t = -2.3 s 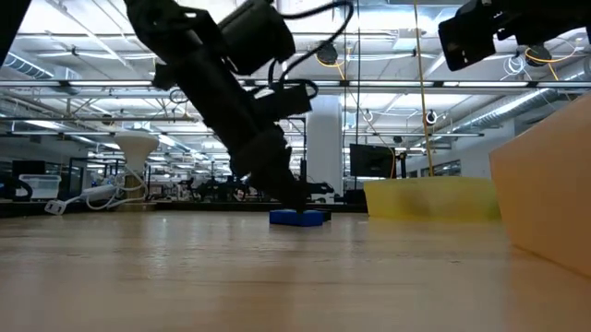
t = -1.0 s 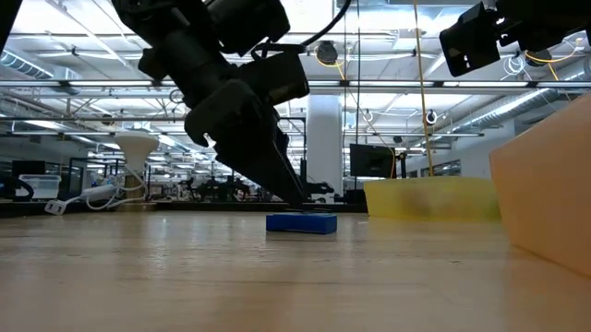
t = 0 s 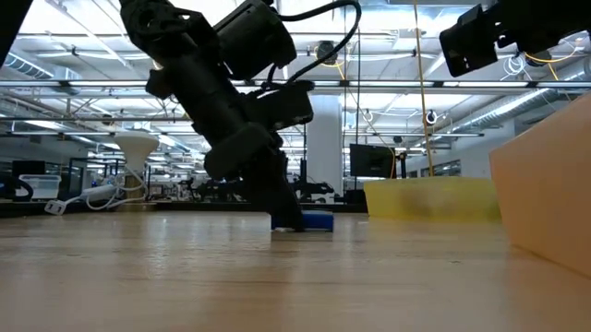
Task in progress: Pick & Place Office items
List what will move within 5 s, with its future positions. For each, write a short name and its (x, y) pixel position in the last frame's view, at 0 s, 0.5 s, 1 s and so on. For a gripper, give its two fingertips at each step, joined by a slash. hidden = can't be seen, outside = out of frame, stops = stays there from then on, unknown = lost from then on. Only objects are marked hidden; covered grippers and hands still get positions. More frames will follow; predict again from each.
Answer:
blue rectangular eraser: (302, 220) (340, 82) (351, 56) (350, 56) (347, 52) hidden (581, 79) (589, 100) hidden hidden hidden
robot's left gripper: (297, 227)/(297, 232) (335, 98)/(341, 84) (348, 72)/(353, 49) (348, 72)/(353, 48) (346, 66)/(351, 37) (334, 53)/(340, 30) (330, 94)/(340, 77) (330, 98)/(339, 81) (328, 104)/(338, 88) (295, 193)/(310, 192) (290, 195)/(315, 196)
robot's right gripper: (477, 14)/(443, 40) (412, 77)/(399, 76) (379, 64)/(369, 51) (372, 57)/(367, 52) (374, 51)/(371, 51) outside (539, 100)/(525, 104) outside/(588, 77) outside/(562, 55) outside/(558, 49) outside/(558, 49)

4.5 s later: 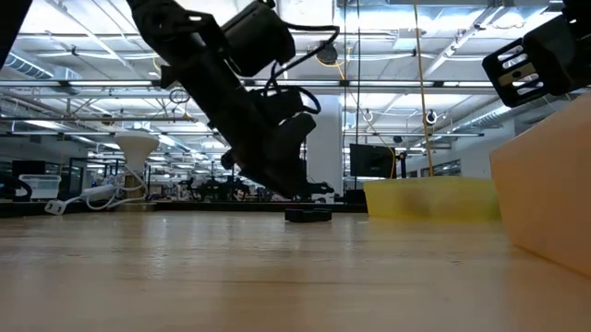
black rectangular eraser: (307, 215) (307, 215) (310, 200) (313, 185) (319, 159) (338, 94) (357, 30) (358, 30) (353, 36) (369, 24) hidden
robot's left gripper: (295, 193)/(310, 192) (290, 195)/(315, 196) (291, 221)/(317, 226) (297, 227)/(310, 230) (320, 156)/(331, 147) (358, 46)/(364, 13) (359, 44)/(366, 10) (359, 42)/(366, 3) (361, 32)/(363, 20) (325, 16)/(325, 15) (295, 71)/(297, 67)
robot's right gripper: outside/(558, 49) outside/(558, 49) outside/(557, 46) outside/(557, 47) (583, 31)/(528, 59) (430, 35)/(416, 30) (397, 29)/(382, 22) (385, 39)/(375, 36) (385, 44)/(381, 43) (404, 27)/(400, 27) outside

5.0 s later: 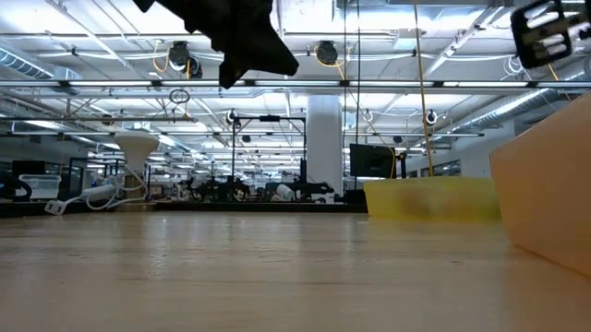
robot's left gripper: (295, 71)/(297, 67) (298, 80)/(300, 76) (302, 75)/(304, 71) (303, 37)/(303, 32) (254, 14)/(254, 10) (171, 17)/(169, 13) (152, 48)/(150, 44) (142, 64)/(140, 61) (139, 71)/(137, 68) stops
robot's right gripper: outside outside outside/(581, 55) outside outside outside outside outside outside (539, 4)/(508, 26) (507, 63)/(485, 77)

